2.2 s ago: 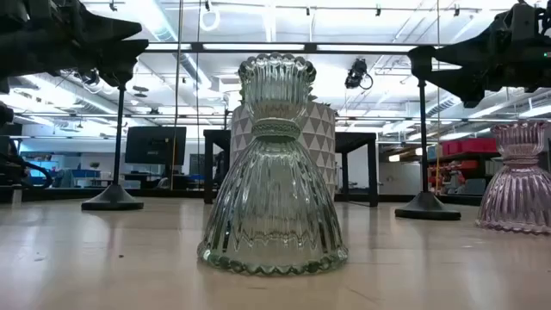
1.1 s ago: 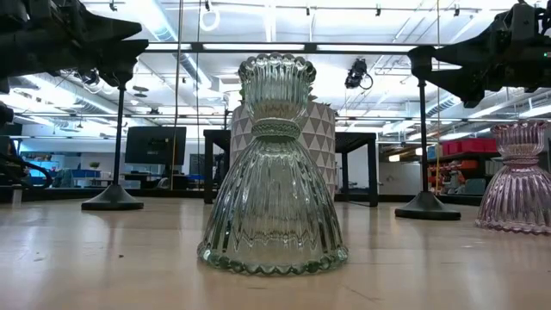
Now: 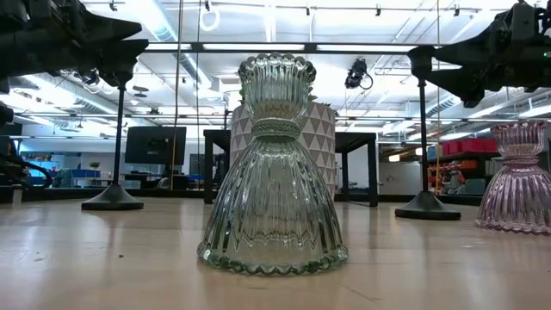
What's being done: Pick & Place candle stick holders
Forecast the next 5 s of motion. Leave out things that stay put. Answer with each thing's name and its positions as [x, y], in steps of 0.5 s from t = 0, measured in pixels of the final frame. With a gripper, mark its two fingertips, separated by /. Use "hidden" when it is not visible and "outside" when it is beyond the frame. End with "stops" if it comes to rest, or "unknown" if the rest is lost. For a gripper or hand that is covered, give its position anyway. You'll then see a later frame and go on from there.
robot's left gripper: [149, 43]/[140, 29] [151, 47]/[144, 34] [152, 52]/[148, 40] stops
robot's right gripper: [428, 56]/[422, 76] [432, 37]/[424, 61] [441, 34]/[424, 63] [433, 70]/[418, 98] [442, 65]/[423, 96] [429, 88]/[415, 115] [418, 106]/[408, 131] [413, 105]/[404, 127] [410, 113]/[407, 120] [408, 116]/[408, 116] [402, 110]/[402, 110]

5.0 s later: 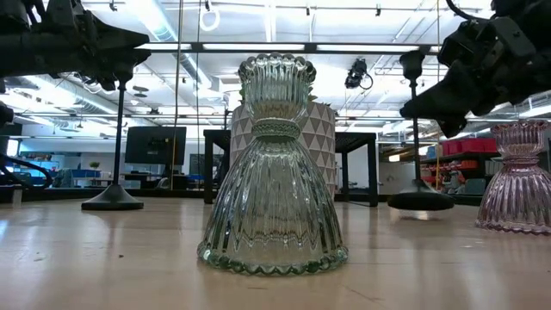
black metal candlestick holder: [418, 131] [393, 91] [369, 59] [352, 63] [335, 66] [327, 90] [324, 97] stops
robot's right gripper: [402, 110]/[402, 110] [380, 83]/[380, 83] [361, 37]/[361, 37] [354, 29]/[354, 30] [332, 52]/[332, 52] [322, 84]/[322, 84] [319, 91]/[319, 91] stops

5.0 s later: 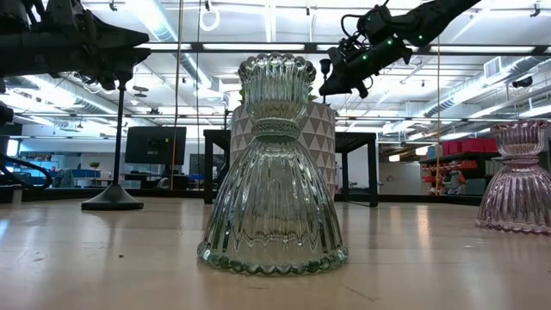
robot's right gripper: [319, 90]/[320, 92] [318, 90]/[320, 92] [316, 88]/[322, 94] [314, 86]/[323, 95] [314, 88]/[325, 98] [325, 87]/[335, 97] [345, 77]/[353, 90] [380, 73]/[387, 91] [408, 46]/[410, 74] [440, 21]/[443, 56] outside/[488, 42]

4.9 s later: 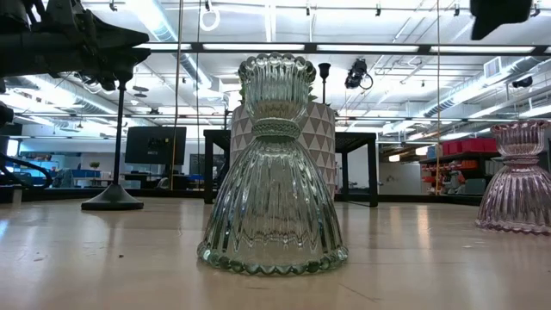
robot's right gripper: outside/[477, 40] [519, 41]/[520, 75] [529, 91]/[531, 109] [518, 109]/[523, 122] [501, 109]/[508, 122] [507, 126]/[512, 133] [494, 128]/[500, 133] [501, 150]/[504, 147] [497, 149]/[502, 146] [542, 185]/[537, 179] [512, 184]/[508, 181]

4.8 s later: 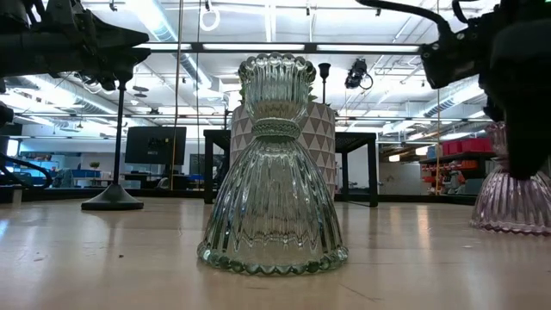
pink ribbed glass candlestick holder: [517, 177] [515, 177] [515, 177] [515, 177] [510, 174] [501, 168] [453, 144] [405, 121] [374, 107] [347, 97] [340, 103]
robot's right gripper: [515, 184]/[511, 181] [509, 182]/[505, 181] [496, 180]/[494, 179] [493, 179]/[492, 178] [495, 180]/[493, 179] [476, 168]/[473, 170] [433, 161]/[431, 166] [377, 93]/[376, 103] [342, 73]/[343, 80] [337, 94]/[340, 98] [330, 102]/[333, 104]

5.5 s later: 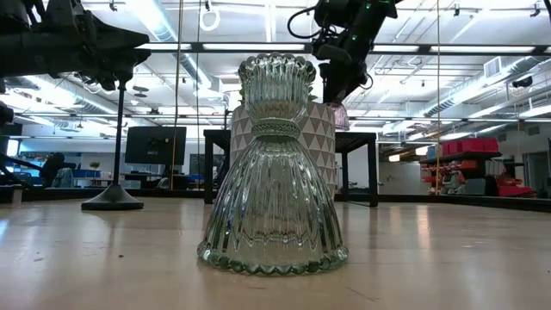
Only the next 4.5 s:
robot's right gripper: [326, 103]/[331, 106] [321, 111]/[326, 113] [322, 111]/[327, 114] [317, 109]/[323, 111] [318, 109]/[323, 112] [320, 111]/[327, 112] [318, 110]/[327, 111] [317, 108]/[325, 109] [319, 73]/[327, 80] [335, 34]/[333, 57]

